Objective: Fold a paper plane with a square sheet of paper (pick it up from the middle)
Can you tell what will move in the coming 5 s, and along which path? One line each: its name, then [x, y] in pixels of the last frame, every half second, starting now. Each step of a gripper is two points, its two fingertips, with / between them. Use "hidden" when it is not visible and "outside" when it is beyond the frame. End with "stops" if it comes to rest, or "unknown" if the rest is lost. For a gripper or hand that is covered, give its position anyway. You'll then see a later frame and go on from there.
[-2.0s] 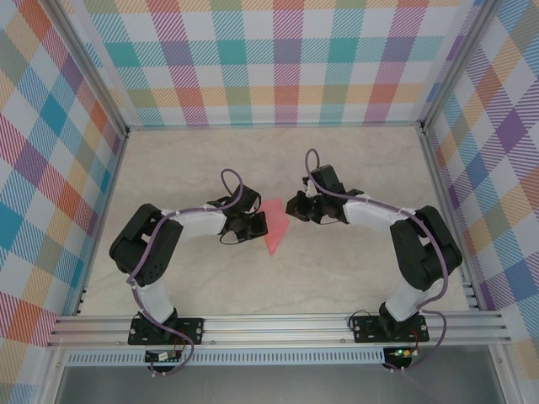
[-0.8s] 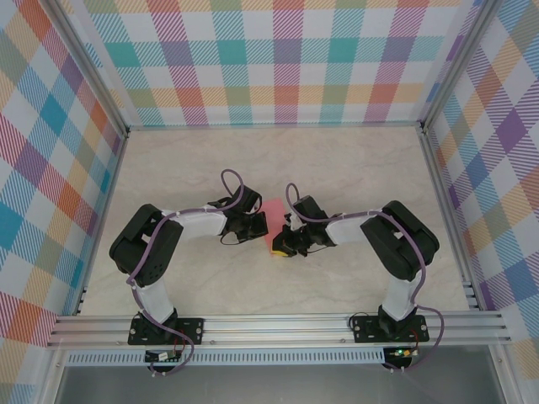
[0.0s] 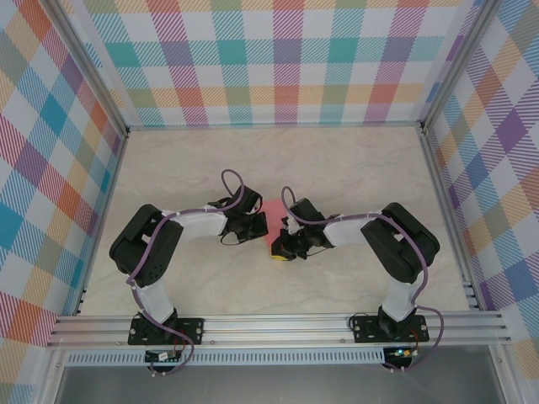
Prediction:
robot's left gripper: [265, 233]/[265, 233] [265, 233]/[265, 233] [264, 233]/[265, 233] [260, 244]/[262, 243] [269, 247]/[271, 247] [273, 250]/[274, 250] [272, 250]/[273, 250] [276, 248]/[277, 248] [275, 250]/[275, 249] stops
robot's right gripper: [271, 256]/[271, 256] [273, 234]/[274, 234] [275, 240]/[276, 240] [275, 240]/[275, 240] [271, 242]/[272, 243] [275, 238]/[275, 238] [278, 235]/[278, 236] [278, 240]/[278, 240] [276, 240]/[276, 240] [277, 237]/[277, 237] [286, 222]/[286, 223]

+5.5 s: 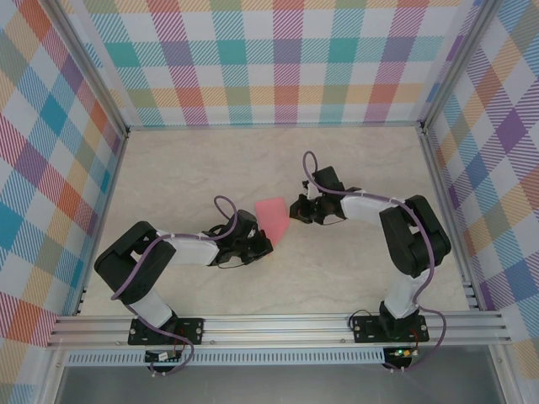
pink folded paper: [273, 221] [273, 221] [271, 222] [270, 223] [269, 221] [269, 221] [269, 221] [277, 208] [288, 215] [288, 222] [286, 227]
robot's left gripper: [271, 250]/[271, 250] [271, 250]/[271, 250] [268, 253]/[269, 253] [268, 257]/[268, 257] [261, 240]/[264, 240] [265, 233]/[266, 233] [261, 235]/[263, 235] [255, 227]/[260, 226] [236, 223]/[249, 219] [247, 228]/[266, 230] [255, 231]/[275, 239]
robot's right gripper: [289, 216]/[290, 216] [278, 232]/[278, 233] [278, 232]/[278, 232] [278, 231]/[278, 232] [279, 214]/[290, 219] [279, 220]/[289, 225] [273, 226]/[278, 229] [281, 221]/[281, 221] [286, 211]/[287, 211] [284, 225]/[285, 226] [287, 233]/[287, 233]

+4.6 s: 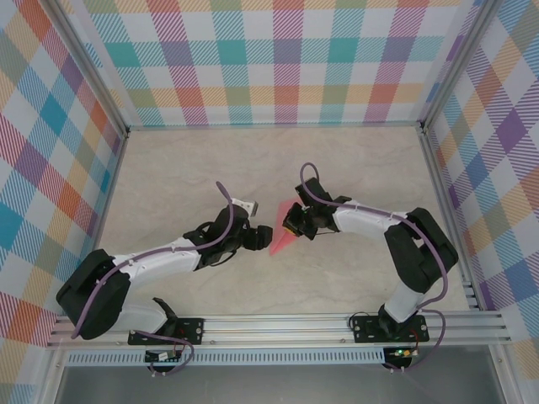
robot's left gripper: [249, 227]/[269, 231] [257, 231]/[276, 240] [269, 238]/[279, 246] [268, 240]/[276, 247] [272, 244]/[275, 247] [272, 245]/[273, 246] [273, 247]/[273, 247] [272, 247]/[272, 247] [271, 247]/[271, 247] [271, 246]/[272, 246] [263, 245]/[270, 243]
robot's right gripper: [285, 228]/[286, 228] [286, 234]/[286, 234] [284, 235]/[285, 235] [282, 231]/[283, 231] [281, 230]/[284, 233] [284, 214]/[297, 227] [287, 222]/[299, 229] [281, 229]/[292, 234] [276, 227]/[287, 232] stops

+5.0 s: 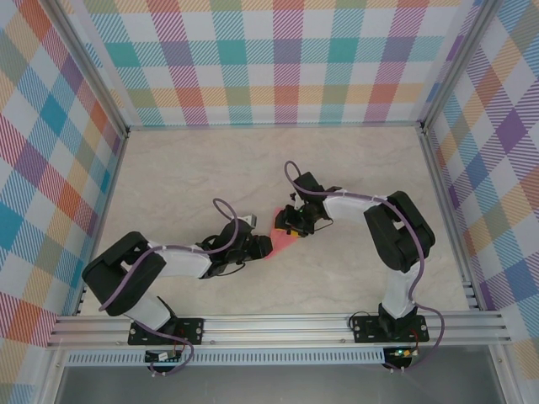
robot's left gripper: [263, 245]/[270, 244] [254, 238]/[262, 237] [264, 239]/[266, 238] [274, 238]/[274, 237] stops
robot's right gripper: [277, 229]/[288, 233] [277, 230]/[288, 234] [278, 230]/[289, 233] [278, 230]/[289, 233] [278, 230]/[289, 234] [279, 231]/[290, 234] [277, 229]/[288, 232] [280, 226]/[283, 227] [278, 232]/[279, 233] [282, 229]/[284, 229] [285, 219]/[286, 220]

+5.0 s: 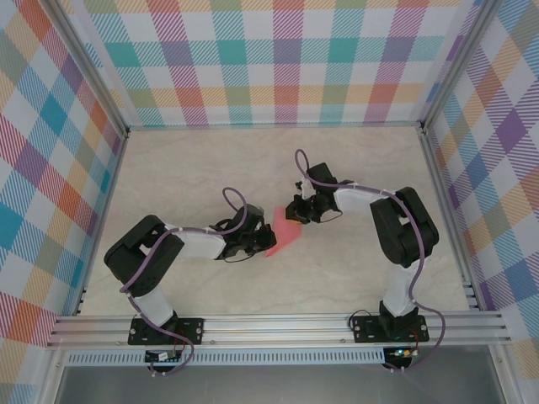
robot's right gripper: [285, 219]/[286, 220] [281, 226]/[282, 227] [301, 199]/[303, 199] [289, 210]/[291, 211] [283, 220]/[283, 220] [303, 199]/[303, 199] [286, 217]/[287, 218] [281, 229]/[282, 229] stops

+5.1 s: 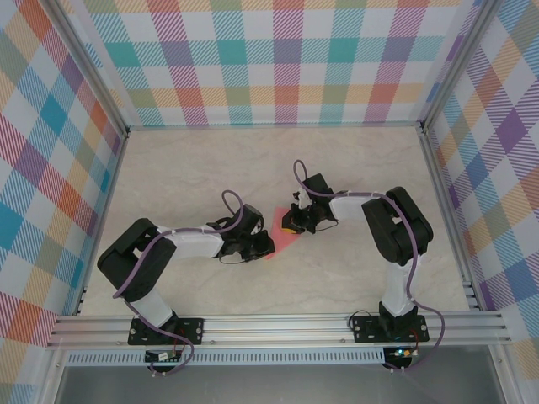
robot's left gripper: [271, 251]/[273, 250] [262, 245]/[267, 243] [266, 253]/[268, 252] [268, 254]/[269, 253] [270, 252]/[271, 252] [270, 257]/[272, 257] [264, 256]/[268, 255] [273, 251]/[274, 251] [275, 254]/[277, 253] [275, 255]/[276, 254] [268, 266]/[269, 266]

